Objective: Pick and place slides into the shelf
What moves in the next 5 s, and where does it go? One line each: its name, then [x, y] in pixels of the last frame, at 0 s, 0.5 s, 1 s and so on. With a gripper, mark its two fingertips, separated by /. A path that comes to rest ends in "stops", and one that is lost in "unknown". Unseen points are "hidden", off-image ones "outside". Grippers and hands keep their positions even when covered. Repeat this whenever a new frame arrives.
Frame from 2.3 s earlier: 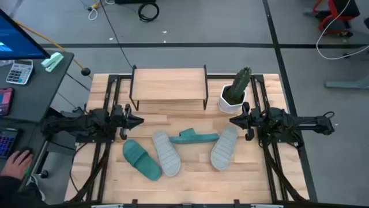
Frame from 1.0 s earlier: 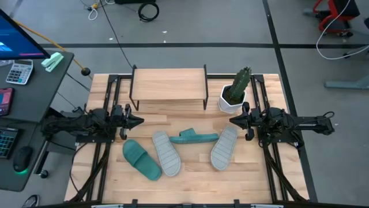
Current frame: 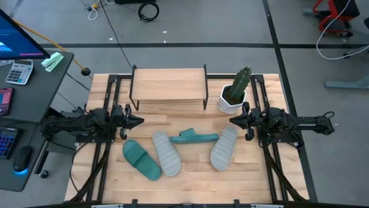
robot's left gripper: [144, 120]/[144, 121] [144, 120]/[144, 121] [144, 120]/[144, 121] [144, 120]/[144, 121] [144, 115]/[144, 115] [143, 111]/[143, 111] [143, 110]/[143, 110] [143, 111]/[143, 111] [142, 107]/[141, 109] [142, 106]/[141, 109] [151, 110]/[151, 115]
robot's right gripper: [229, 121]/[229, 120] [229, 121]/[229, 119] [229, 121]/[229, 119] [229, 121]/[229, 119] [229, 121]/[229, 119] [229, 116]/[229, 115] [229, 117]/[229, 117] [230, 115]/[230, 114] [234, 115]/[234, 113] [235, 124]/[236, 118] [236, 131]/[235, 124]

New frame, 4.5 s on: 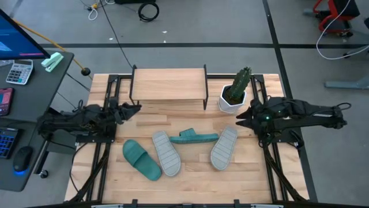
robot's left gripper: [142, 106]/[141, 109] [151, 110]/[151, 115] [152, 122]/[153, 127] [147, 128]/[149, 133] [145, 128]/[147, 133] [146, 124]/[148, 129] [146, 123]/[148, 127] stops
robot's right gripper: [235, 124]/[236, 118] [236, 131]/[235, 124] [227, 132]/[226, 124] [219, 140]/[218, 131] [233, 151]/[229, 141] [249, 169]/[243, 161] [239, 167]/[233, 160] [241, 171]/[236, 162] [234, 169]/[227, 156] [225, 165]/[220, 154] [221, 160]/[218, 150]

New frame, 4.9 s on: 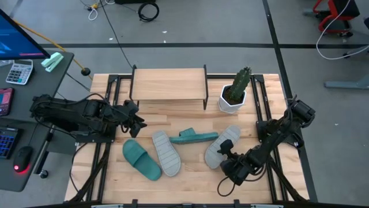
grey slide sandal: [223, 147] [221, 148] [220, 150] [217, 148] [210, 141] [198, 122] [191, 102] [180, 97] [167, 94] stops
robot's left gripper: [145, 121]/[147, 125] [145, 121]/[147, 125] [145, 119]/[148, 124] [145, 118]/[148, 122] [145, 117]/[148, 121] [150, 111]/[153, 116] [156, 101]/[158, 107] [157, 97]/[158, 103] [157, 99]/[158, 105] [156, 103]/[156, 110] [152, 104]/[151, 113]
robot's right gripper: [221, 160]/[218, 150] [222, 160]/[220, 155] [224, 162]/[223, 156] [219, 156]/[218, 150] [213, 143]/[212, 138] [203, 125]/[202, 120] [200, 95]/[199, 91] [190, 92]/[189, 88] [177, 87]/[175, 84] stops

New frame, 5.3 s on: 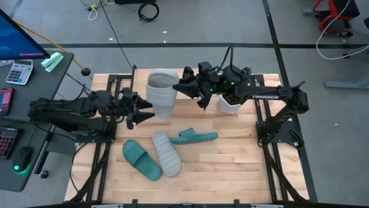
grey slide sandal: [163, 93] [163, 94] [163, 95] [163, 96] [164, 97] [154, 77] [148, 65] [148, 68] [148, 72] [148, 75] [147, 76]
robot's left gripper: [156, 105]/[155, 114] [163, 102]/[163, 111] [167, 105]/[167, 110] [167, 106]/[167, 109] [166, 105]/[166, 108] [159, 94]/[159, 96] [151, 87]/[152, 87] [144, 94]/[146, 94] [142, 92]/[144, 92] [145, 94]/[147, 93] [145, 91]/[147, 91]
robot's right gripper: [173, 86]/[172, 83] [174, 85]/[172, 82] [174, 86]/[172, 83] [175, 88]/[171, 82] [184, 95]/[175, 85] [198, 93]/[193, 78] [199, 94]/[196, 80] [194, 97]/[191, 83] stops

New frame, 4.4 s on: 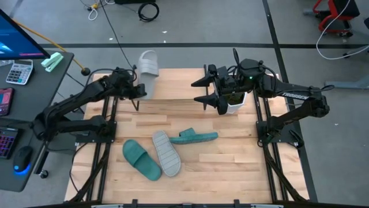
robot's left gripper: [145, 94]/[147, 94] [145, 91]/[147, 91] [144, 92]/[147, 91] [144, 91]/[148, 90] [141, 93]/[145, 91] [140, 95]/[146, 94] [141, 100]/[148, 98] [146, 97]/[151, 95] [150, 101]/[155, 103] [148, 97]/[153, 104] [150, 103]/[152, 107]

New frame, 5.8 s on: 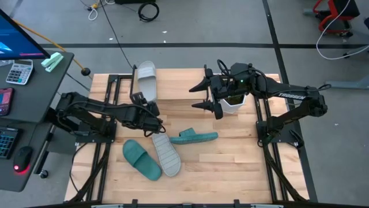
grey slide sandal: [147, 82] [147, 82] [147, 82] [147, 82] [146, 81] [146, 81] [144, 80] [142, 82] [140, 84] stops
robot's left gripper: [147, 101]/[150, 110] [151, 101]/[154, 109] [147, 98]/[150, 105] [146, 98]/[149, 102] [147, 99]/[148, 101] [146, 98]/[148, 101] [144, 98]/[146, 100] [140, 99]/[141, 100] [140, 99]/[140, 101] [138, 100]/[140, 104] [135, 97]/[140, 104]

